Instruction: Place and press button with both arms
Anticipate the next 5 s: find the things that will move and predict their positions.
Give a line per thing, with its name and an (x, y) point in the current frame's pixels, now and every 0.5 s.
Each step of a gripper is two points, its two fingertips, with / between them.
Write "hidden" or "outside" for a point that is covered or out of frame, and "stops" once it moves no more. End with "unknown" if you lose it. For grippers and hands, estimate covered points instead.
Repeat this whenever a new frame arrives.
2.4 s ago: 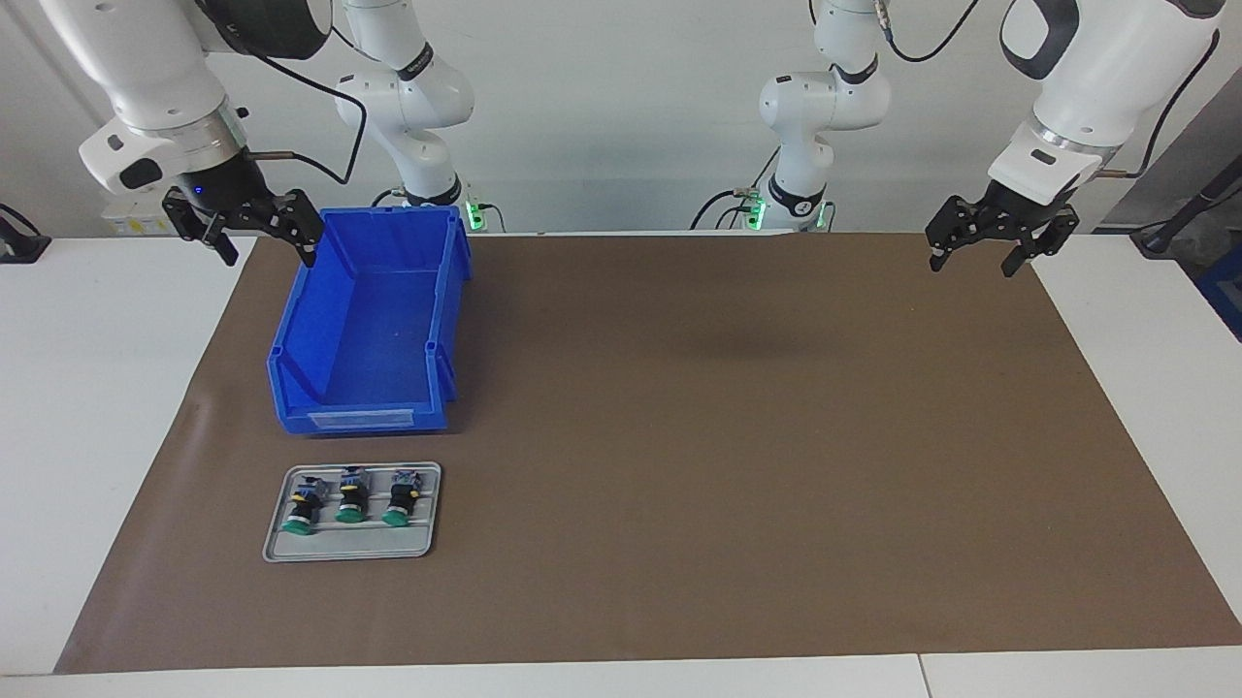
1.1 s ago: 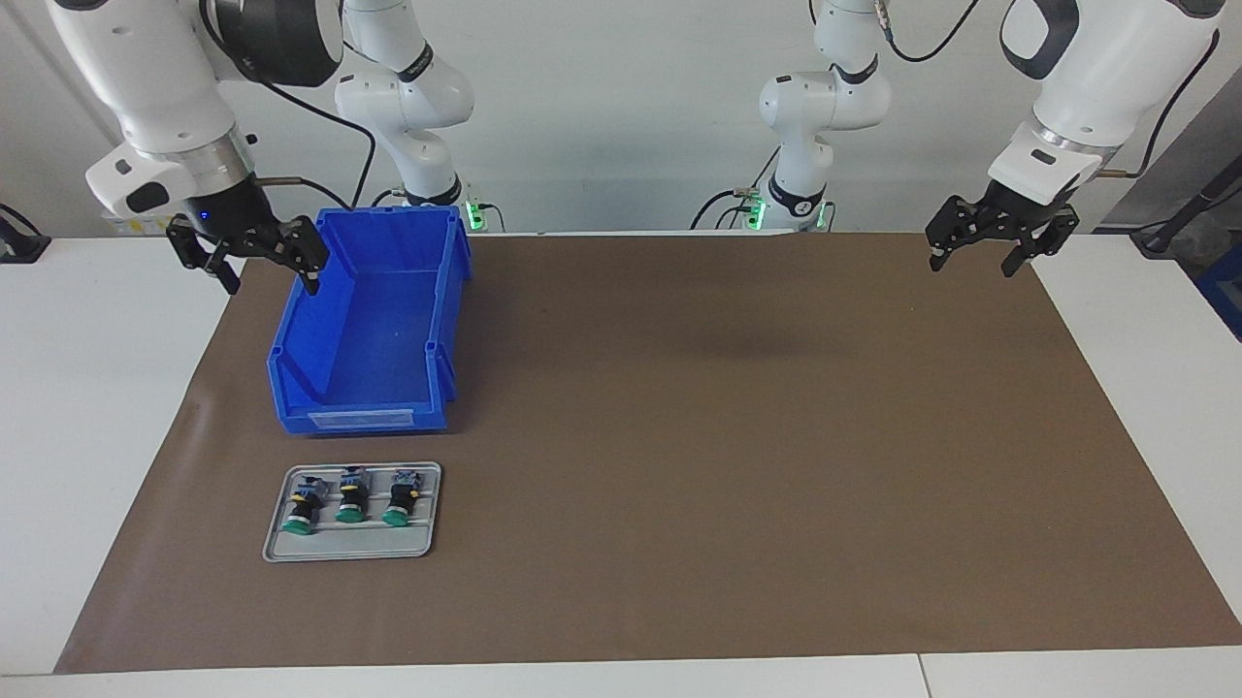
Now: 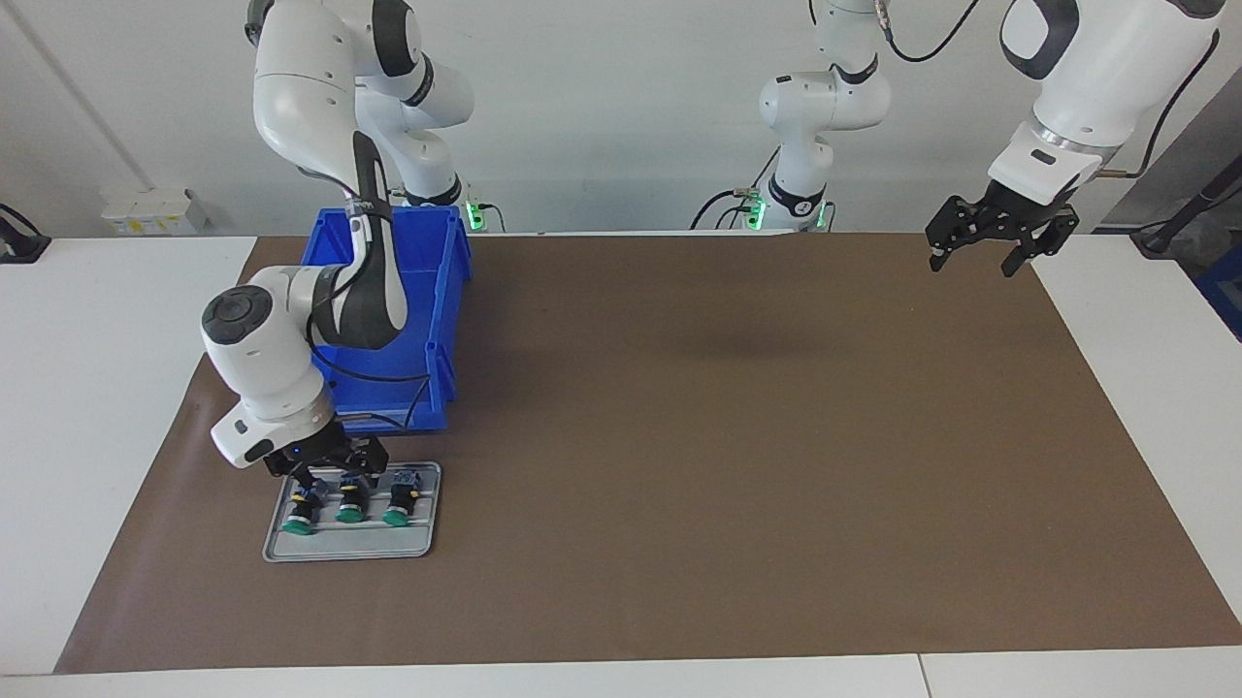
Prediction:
green-capped push button: (353, 494) (353, 494) (353, 494) (346, 498) (385, 479) (535, 430) (620, 386) (633, 382) stops
robot's right gripper: (311, 485)/(372, 484) (321, 492)/(379, 488) (340, 495)/(370, 492) (338, 498)/(360, 497) (369, 467)/(388, 476) (539, 422)/(549, 437) (626, 378)/(632, 393) (632, 380)/(637, 394) (635, 378)/(638, 391) (638, 370)/(644, 393) (629, 349)/(646, 386)

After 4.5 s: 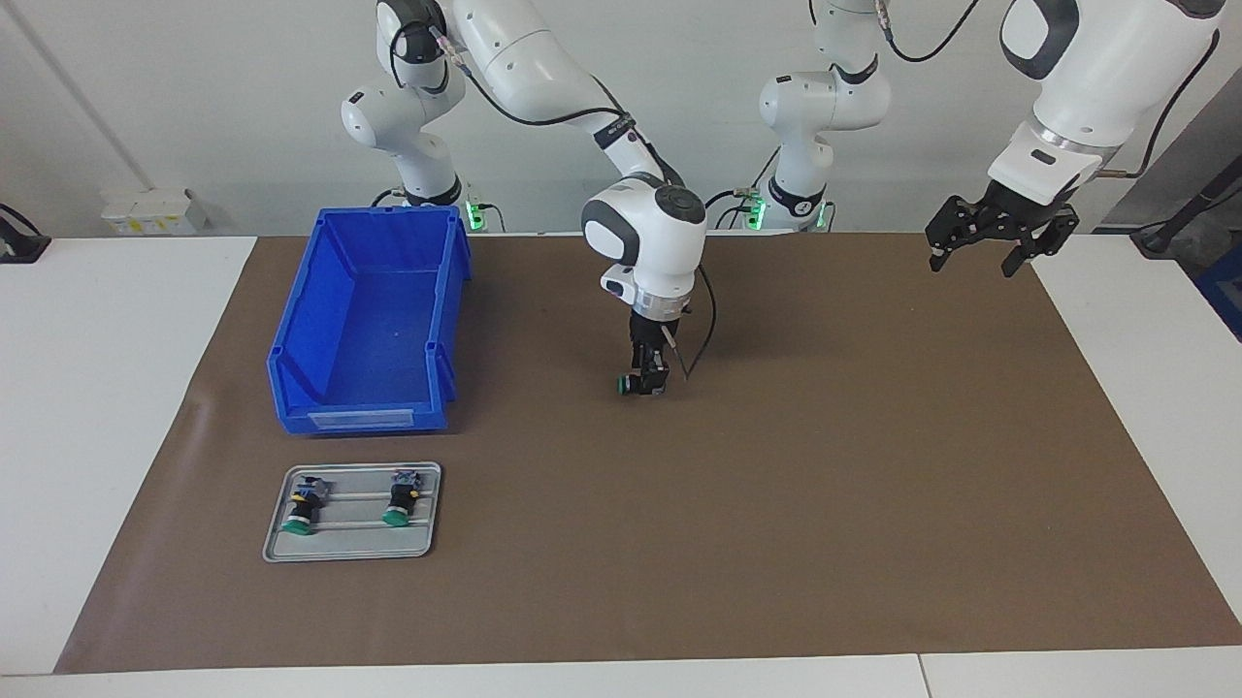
robot's left gripper: (939, 266)/(1007, 270) (939, 266)/(1007, 270) (939, 266)/(1007, 270) (939, 266)/(1007, 270) (939, 266)/(1007, 270) (939, 266)/(1007, 270) (908, 275)/(979, 289) (799, 288)/(852, 320) (721, 313)/(758, 355) (663, 327)/(691, 369) (630, 349)/(651, 390)
robot's right gripper: (638, 371)/(644, 392) (630, 349)/(646, 386) (540, 351)/(572, 387) (409, 330)/(455, 360) (295, 299)/(359, 315) (216, 246)/(288, 257) (229, 252)/(301, 260) (239, 251)/(313, 256) stops

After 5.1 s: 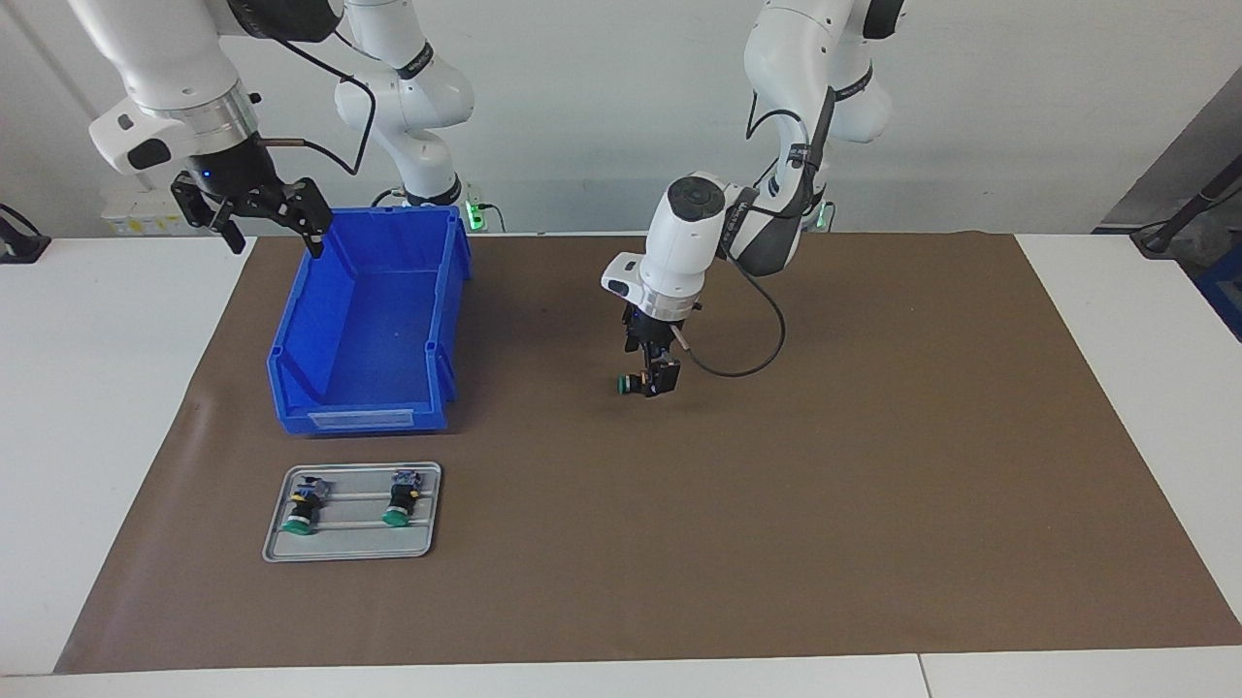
green-capped push button: (640, 384) (640, 384) (640, 384) (642, 386) (659, 392) (689, 400) (727, 405) (736, 399) (727, 396) (710, 395) (701, 389)
robot's left gripper: (630, 352)/(650, 394) (621, 361)/(638, 402) (611, 365)/(626, 405) (613, 381)/(619, 398) (617, 390)/(625, 407) (656, 398)/(670, 415) (711, 402)/(726, 422) (721, 393)/(735, 413) (712, 391)/(728, 410) (693, 387)/(708, 406) (685, 378)/(699, 397)

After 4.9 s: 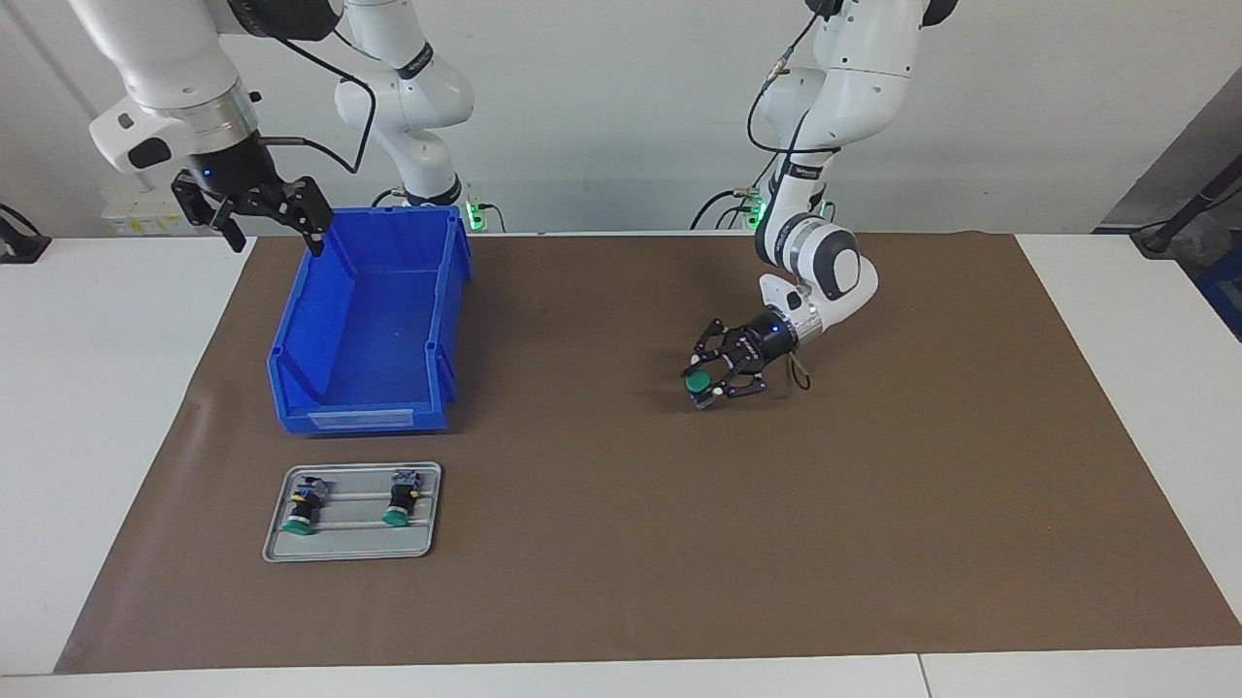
robot's left gripper: (685, 379)/(699, 398) (690, 372)/(710, 400) (695, 366)/(725, 406) (730, 372)/(762, 411) (769, 357)/(800, 398) (780, 356)/(815, 394) (790, 354)/(828, 391) (779, 354)/(818, 384) (757, 362)/(760, 364) (725, 360)/(725, 361) (709, 374)/(709, 374)

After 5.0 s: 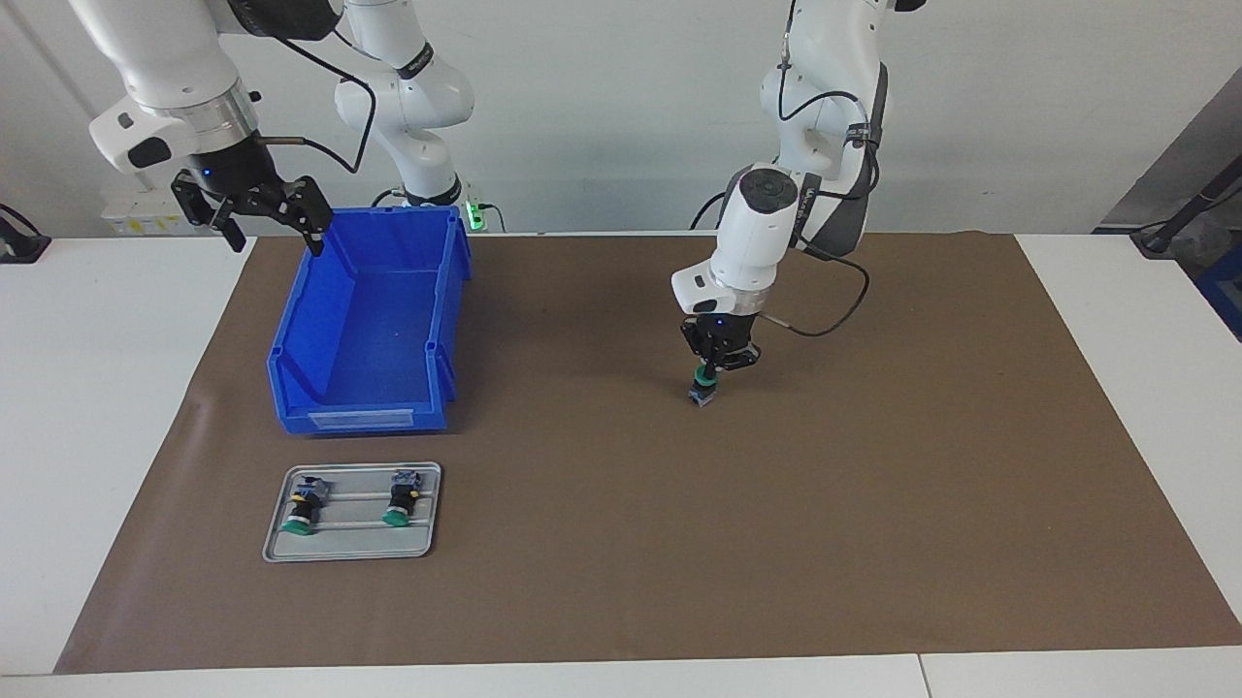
robot's left gripper: (708, 374)/(709, 375) (703, 374)/(704, 374) (712, 376)/(713, 376) (767, 366)/(767, 366) (859, 354)/(882, 359) (929, 304)/(995, 312) (970, 266)/(1041, 273) (984, 255)/(1053, 258) (970, 253)/(1036, 254) (962, 257)/(1025, 258) (961, 257)/(1025, 258)
robot's right gripper: (243, 246)/(316, 251) (243, 246)/(316, 251) (243, 246)/(316, 251) (243, 246)/(316, 251) (243, 246)/(316, 251) (250, 247)/(323, 250) (357, 265)/(429, 262) (568, 329)/(628, 330) (664, 348)/(719, 352) (683, 378)/(736, 382) (678, 382)/(727, 387)

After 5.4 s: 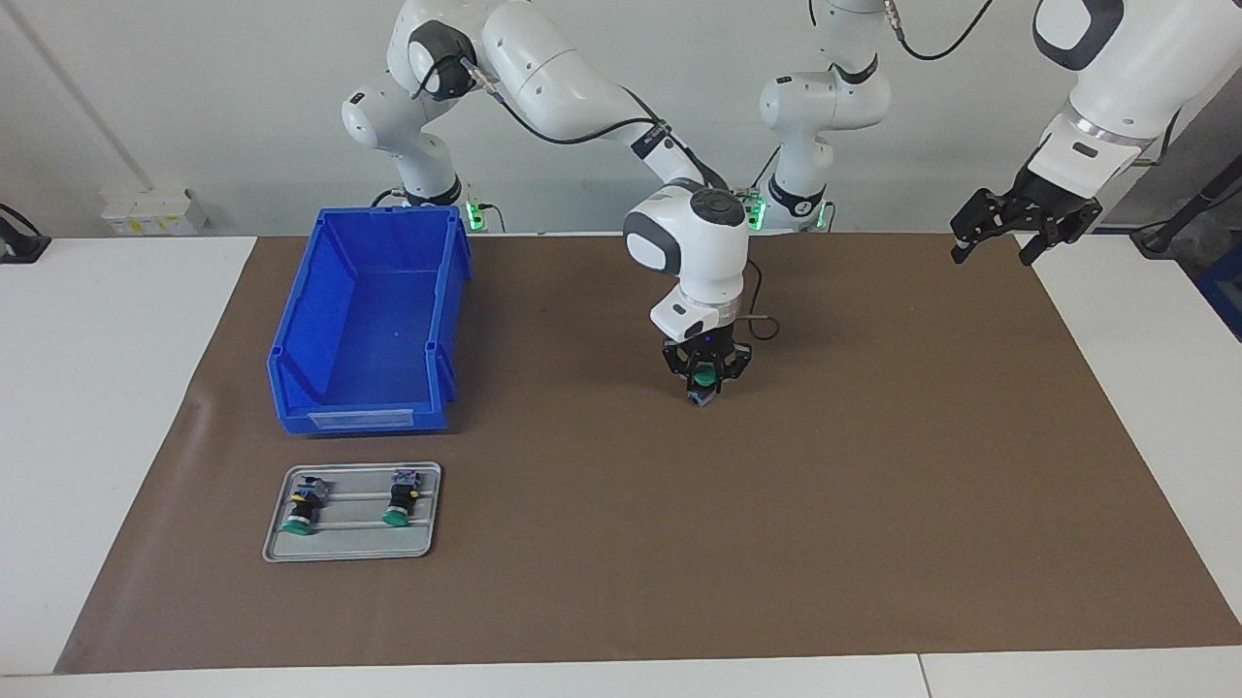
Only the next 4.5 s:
green-capped push button: (704, 384) (696, 390) (628, 368) (492, 334) (425, 328) (392, 333) (369, 341) (370, 354) stops
robot's right gripper: (690, 388)/(717, 391) (690, 392)/(713, 395) (620, 374)/(648, 379) (481, 339)/(512, 341) (368, 343)/(397, 343) (354, 334)/(380, 333) (360, 349)/(385, 348) (362, 361)/(386, 360) (344, 357)/(397, 356) (309, 329)/(370, 331)

